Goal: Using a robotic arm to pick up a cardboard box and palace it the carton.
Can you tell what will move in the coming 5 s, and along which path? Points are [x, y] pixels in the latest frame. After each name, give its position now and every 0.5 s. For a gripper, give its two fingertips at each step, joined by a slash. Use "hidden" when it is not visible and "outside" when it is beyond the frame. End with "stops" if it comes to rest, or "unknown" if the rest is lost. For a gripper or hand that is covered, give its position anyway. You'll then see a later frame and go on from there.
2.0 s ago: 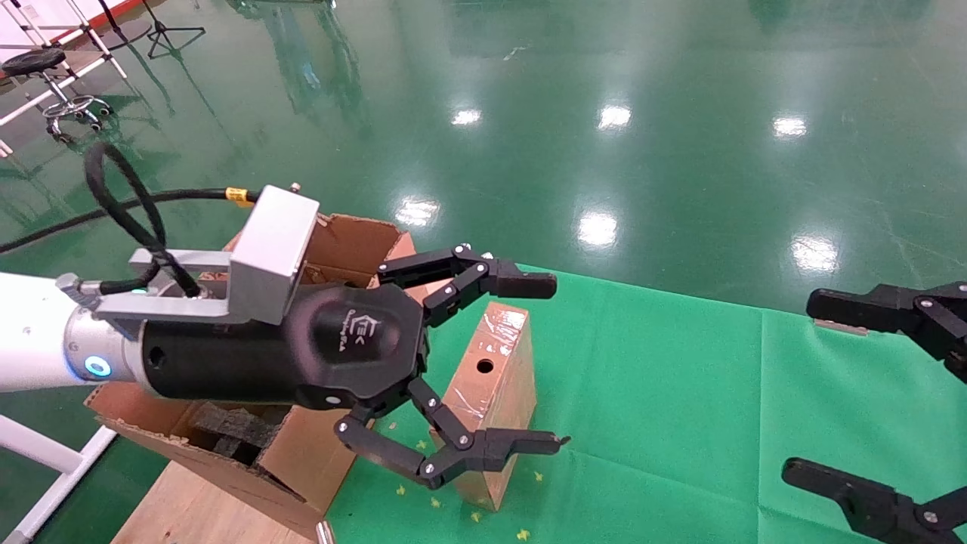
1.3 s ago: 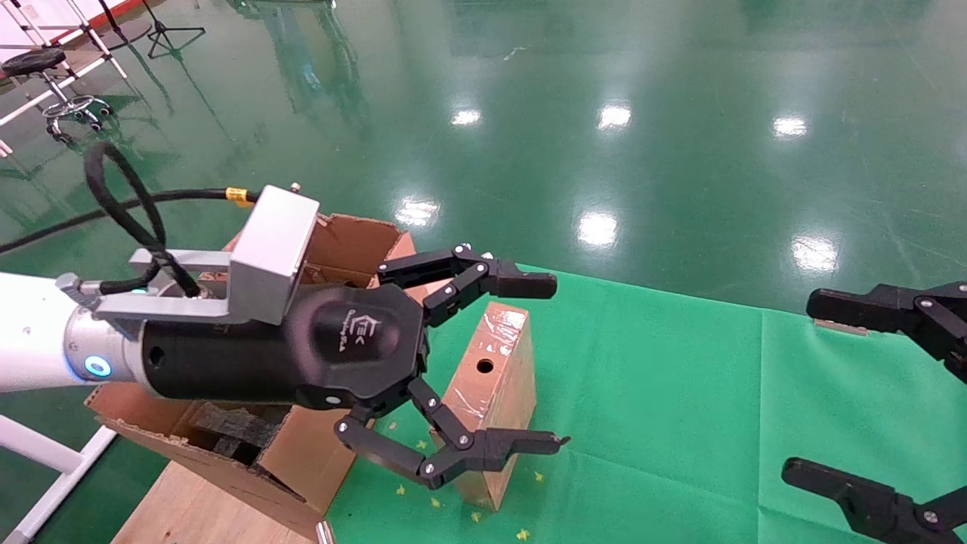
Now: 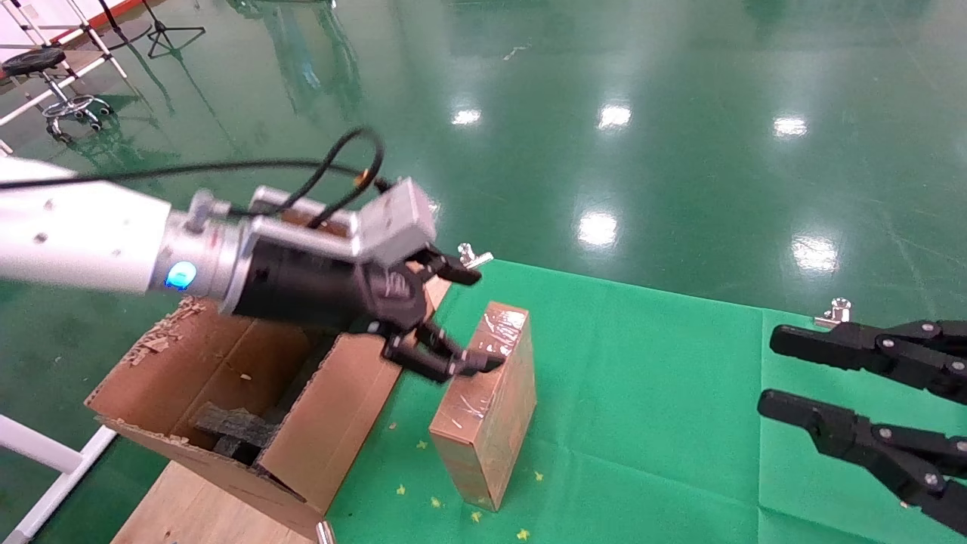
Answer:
small brown cardboard box: [485, 405] [485, 405] [485, 405] [485, 405] [485, 405] [478, 393] [416, 289] [302, 196] [213, 293] [213, 334] [225, 354]
left gripper: [481, 278]/[503, 361] [506, 316]/[522, 340] [510, 361]/[530, 374] [503, 382]/[525, 398] [504, 380]/[525, 395] [493, 363]/[511, 375] [417, 256]/[432, 264] [293, 166]/[306, 173] [207, 258]/[218, 270] [207, 298]/[219, 308] [224, 331]/[237, 342]
right gripper: [771, 338]/[759, 402] [768, 359]/[762, 381] [768, 363]/[763, 376] [768, 357]/[761, 382] [774, 338]/[760, 406] [791, 314]/[768, 442] [805, 304]/[780, 464] stops

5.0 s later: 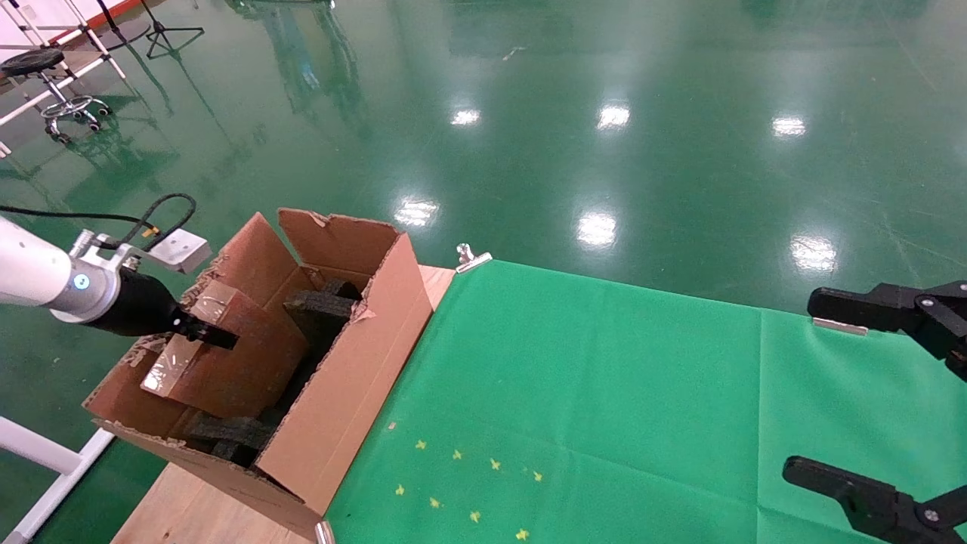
small brown cardboard box: [225, 354] [229, 356] [252, 368] [280, 383] [287, 387] [287, 387] [287, 387] [287, 387] [287, 387] hidden hidden
left gripper: [224, 331]/[237, 342] [226, 332]/[238, 343] [233, 307]/[244, 317] [240, 276]/[251, 284] [250, 271]/[266, 282] [324, 248]/[355, 281] [408, 239]/[442, 293] [492, 249]/[514, 338] [551, 280]/[559, 427] [560, 292]/[566, 461] [558, 288]/[565, 451]

